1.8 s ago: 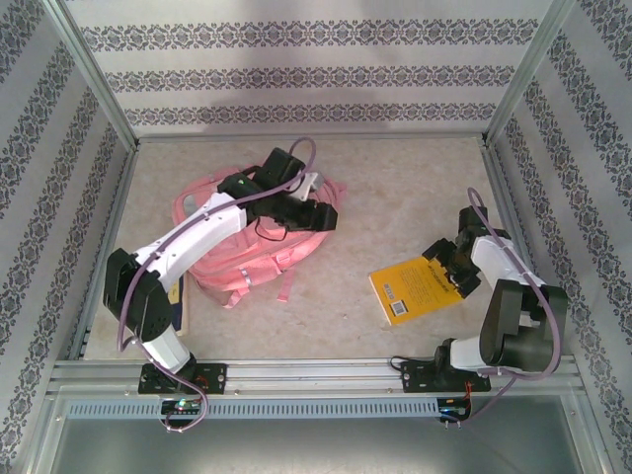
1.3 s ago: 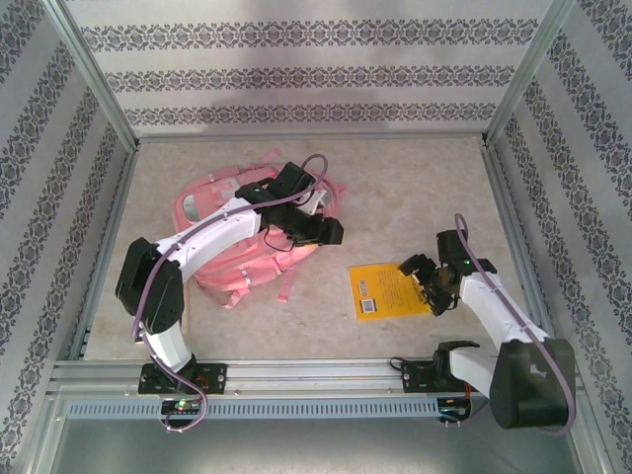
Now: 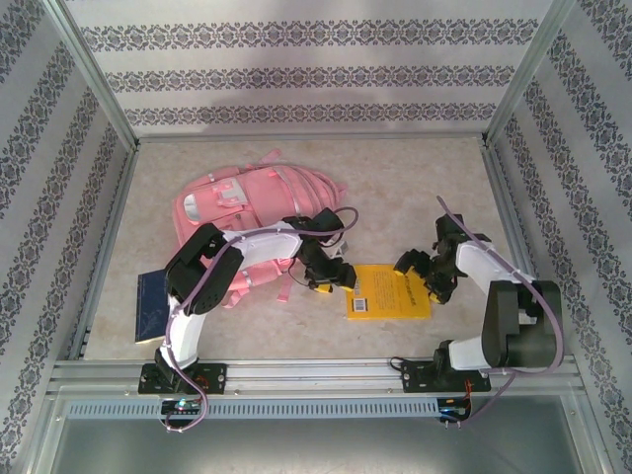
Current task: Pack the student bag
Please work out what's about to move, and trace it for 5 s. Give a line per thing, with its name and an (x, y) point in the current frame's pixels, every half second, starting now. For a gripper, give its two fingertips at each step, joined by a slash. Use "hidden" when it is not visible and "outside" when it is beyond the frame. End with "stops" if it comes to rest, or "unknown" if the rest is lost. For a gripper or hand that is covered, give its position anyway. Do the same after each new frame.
yellow book: (387, 291) (374, 296) (373, 296) (369, 292) (362, 283) (354, 272) (348, 261) (344, 257) (354, 254) (341, 204) (331, 164)
robot's left gripper: (332, 291)/(351, 290) (332, 287)/(350, 286) (332, 287)/(349, 287) (332, 287)/(348, 286) (314, 262)/(334, 268) (313, 263)/(330, 288) (335, 265)/(337, 298) (343, 261)/(343, 274) (346, 256)/(346, 260) (324, 182)/(328, 184) (317, 165)/(320, 162)
robot's right gripper: (400, 274)/(427, 295) (392, 286)/(420, 304) (389, 284)/(414, 293) (401, 292)/(405, 294) (392, 280)/(393, 280) (387, 278)/(388, 278) (378, 264)/(379, 265) (375, 260)/(376, 261) (393, 230)/(415, 250) (407, 210)/(424, 226) (363, 176)/(368, 204)

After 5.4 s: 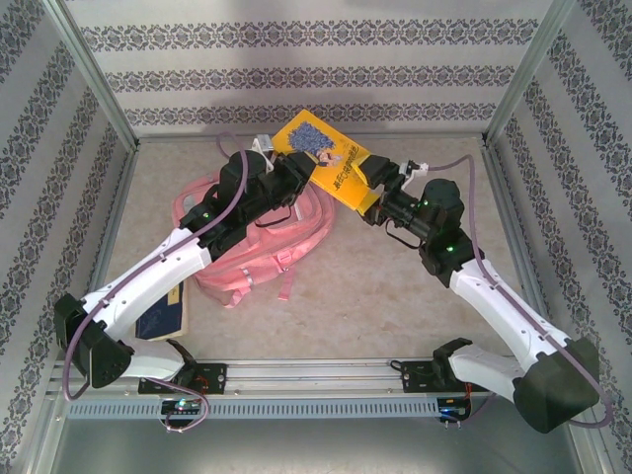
yellow book: (328, 163) (328, 158) (344, 180) (366, 211) (389, 243) (396, 250) (402, 256) (399, 253) (394, 248) (387, 239) (373, 220)
pink backpack: (256, 226) (256, 226) (256, 226) (256, 226) (256, 226) (260, 225) (264, 224) (281, 226) (299, 229) (312, 230) (314, 229)
robot's left gripper: (313, 164)/(315, 160) (312, 163)/(314, 159) (288, 175)/(302, 154) (270, 186)/(280, 174) (284, 183)/(291, 174) (286, 184)/(292, 177) (297, 175)/(297, 175) (358, 206)/(358, 206) (350, 193)/(350, 193) (346, 192)/(350, 190) (328, 190)/(349, 186)
robot's right gripper: (354, 163)/(352, 190) (359, 163)/(359, 171) (383, 172)/(385, 175) (404, 218)/(407, 221) (415, 241)/(417, 244) (413, 245)/(416, 249) (422, 251)/(426, 254) (443, 253)/(447, 255) (443, 248)/(448, 250) (410, 236)/(413, 238) (395, 214)/(396, 217)

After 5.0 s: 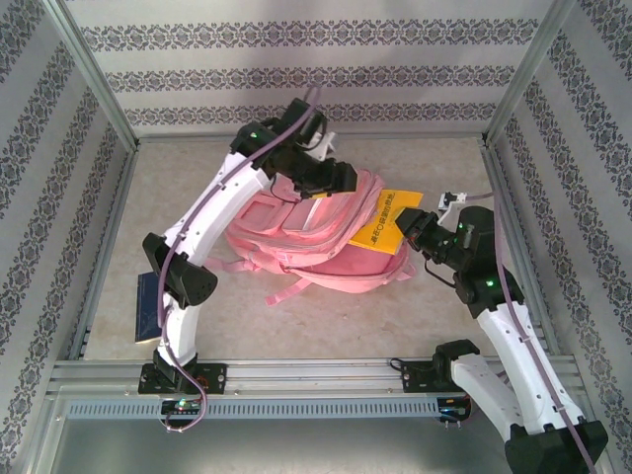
yellow book: (372, 219) (368, 220) (367, 224) (371, 240) (361, 234) (338, 228) (326, 207) (307, 195) hidden hidden hidden
pink backpack: (314, 229) (314, 230) (312, 230) (308, 231) (305, 235) (305, 235) (306, 233) (303, 220) (300, 213) stops
robot's left gripper: (330, 194)/(352, 190) (346, 214)/(368, 220) (351, 215)/(351, 215) (326, 191)/(326, 191) (309, 186)/(309, 186) (310, 182)/(310, 182) (316, 184)/(316, 184) (314, 169)/(314, 169) (320, 167)/(320, 167) (329, 185)/(347, 184) (248, 181)/(278, 177)
robot's right gripper: (394, 214)/(395, 217) (388, 217)/(390, 219) (389, 219)/(391, 222) (395, 236)/(398, 239) (387, 232)/(389, 234) (362, 223)/(364, 227) (353, 212)/(355, 216) (314, 182)/(329, 202) (345, 174)/(367, 192) (395, 213)/(422, 228) (380, 220)/(409, 229)

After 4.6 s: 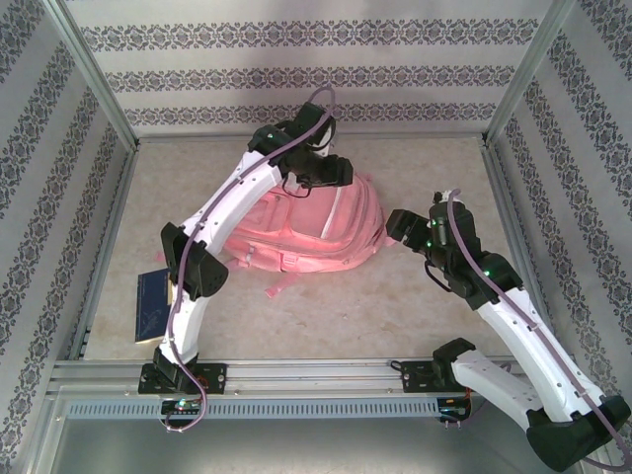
dark blue book: (161, 304) (161, 304) (162, 304) (164, 304) (205, 292) (231, 293) stops
robot's left gripper: (325, 182)/(346, 180) (200, 202)/(234, 188) (156, 298)/(180, 269) (174, 309)/(192, 281) (216, 297)/(234, 270) (228, 278)/(252, 254) (198, 313)/(215, 290) (205, 317)/(217, 299) (206, 317)/(215, 302) (206, 318)/(215, 304) (207, 312)/(221, 289)
robot's right gripper: (395, 217)/(423, 229) (375, 224)/(403, 233) (345, 238)/(373, 243) (346, 236)/(374, 242) (342, 236)/(370, 242) (334, 246)/(359, 251) (265, 278)/(282, 274) (250, 293)/(268, 286) (243, 297)/(260, 291) (244, 294)/(253, 292) (246, 294)/(247, 293)

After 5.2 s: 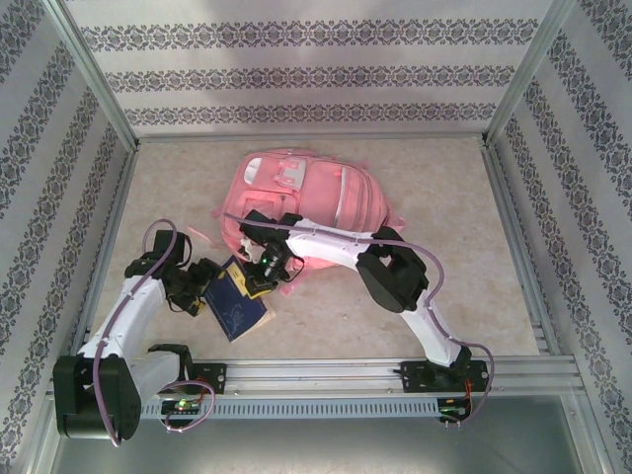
dark blue book: (235, 297) (257, 292) (273, 286) (267, 279) (258, 270) (247, 213) (247, 158) (254, 141) (259, 143) (318, 150) (399, 213)
robot's left gripper: (205, 302)/(221, 277) (218, 306)/(237, 280) (251, 307)/(266, 287) (259, 280)/(260, 278) (243, 275)/(244, 273) (236, 213)/(237, 211) (231, 155)/(231, 152) (243, 148)/(243, 146) (247, 152)/(247, 149) (254, 169)/(265, 147) (305, 188)/(322, 182)
robot's right gripper: (253, 296)/(255, 295) (289, 297)/(290, 297) (293, 285)/(293, 286) (291, 280)/(292, 281) (297, 261)/(321, 271) (303, 220)/(326, 233) (280, 171)/(293, 197) (273, 147)/(280, 167) (280, 151)/(281, 154) (332, 154)/(334, 157) (434, 221)/(437, 223)

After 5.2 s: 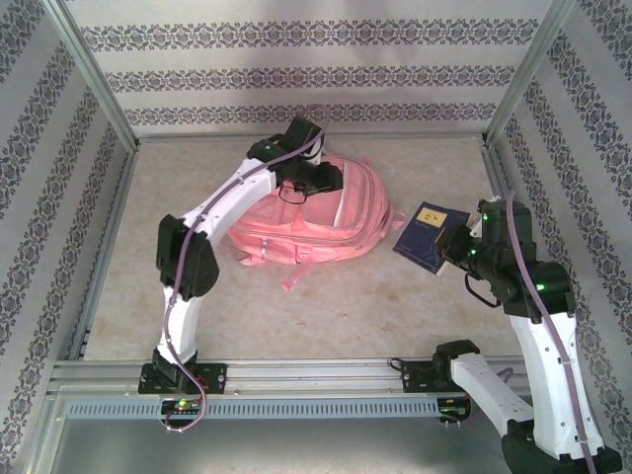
pink backpack: (307, 205) (307, 205) (307, 205) (307, 205) (300, 213) (291, 218) (292, 222) stops
dark blue book: (432, 238) (429, 254) (422, 256) (427, 251) (401, 230) (368, 221) (359, 214) (359, 212) hidden hidden hidden
robot's left gripper: (326, 189)/(338, 187) (339, 197)/(348, 196) (346, 204)/(351, 203) (341, 191)/(341, 191) (304, 179)/(304, 179) (295, 179)/(295, 179) (294, 184)/(294, 184) stops
robot's right gripper: (443, 238)/(446, 240) (441, 252)/(444, 254) (435, 253)/(438, 255) (439, 250)/(442, 252) (415, 231)/(418, 233) (380, 223)/(382, 224) (374, 215)/(375, 217) (364, 213)/(365, 215) (327, 215)/(329, 217) (295, 205)/(304, 216) (314, 201)/(332, 216)

